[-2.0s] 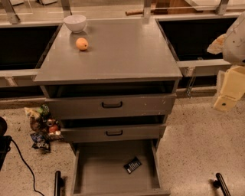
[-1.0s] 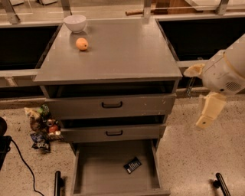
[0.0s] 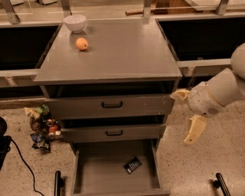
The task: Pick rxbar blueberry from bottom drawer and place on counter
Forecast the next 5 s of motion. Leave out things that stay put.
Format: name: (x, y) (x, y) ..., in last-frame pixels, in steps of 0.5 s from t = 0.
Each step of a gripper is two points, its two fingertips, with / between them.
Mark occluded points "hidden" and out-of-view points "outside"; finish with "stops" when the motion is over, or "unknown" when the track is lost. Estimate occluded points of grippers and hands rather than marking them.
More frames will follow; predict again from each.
robot gripper: (171, 96)/(186, 143) (161, 106)/(177, 151) (153, 118)/(168, 160) (149, 125)/(163, 165) (146, 129)/(158, 168) (143, 133)/(154, 170) (140, 137)/(151, 172) (137, 142)/(149, 176) (135, 144)/(146, 176) (133, 146)/(143, 177) (131, 147)/(139, 177)

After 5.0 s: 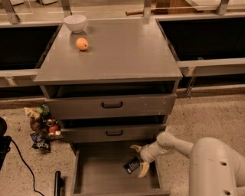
robot gripper: (131, 147)/(139, 177) (128, 149)/(136, 178) (126, 151)/(134, 179) (126, 152)/(134, 180) (127, 154)/(136, 181) (128, 155)/(136, 181) (129, 157)/(136, 181) (128, 159)/(133, 177) (128, 161)/(131, 174) (127, 161)/(131, 171) (127, 160)/(131, 171)

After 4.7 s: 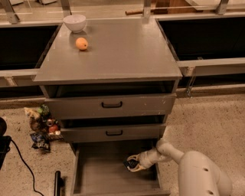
dark blue rxbar: (133, 163) (133, 163) (132, 161) (130, 160) (127, 164) (127, 163) (124, 159) (122, 149) (122, 148) (125, 134) (127, 126)
robot gripper: (127, 160)/(131, 170) (127, 160)/(131, 171) (127, 158)/(131, 169) (125, 158)/(130, 169) (122, 162)/(128, 173) (121, 160)/(128, 172) (118, 157)/(125, 168) (116, 150)/(124, 160) (115, 149)/(124, 159) (118, 137)/(127, 144) (119, 130)/(129, 137)

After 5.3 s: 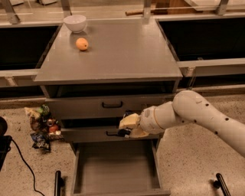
dark blue rxbar: (127, 124) (131, 109) (134, 94) (138, 78) (144, 59) (146, 47) (148, 41) (149, 37) (150, 37) (151, 39) (152, 41)
robot gripper: (119, 128)/(130, 136) (122, 114)/(133, 121) (125, 100)/(137, 106) (129, 84)/(142, 90) (136, 65)/(151, 70) (138, 53)/(153, 59) (140, 46)/(153, 52) (142, 42)/(154, 48) (143, 40)/(156, 47) (143, 39)/(157, 47) (144, 38)/(158, 47)

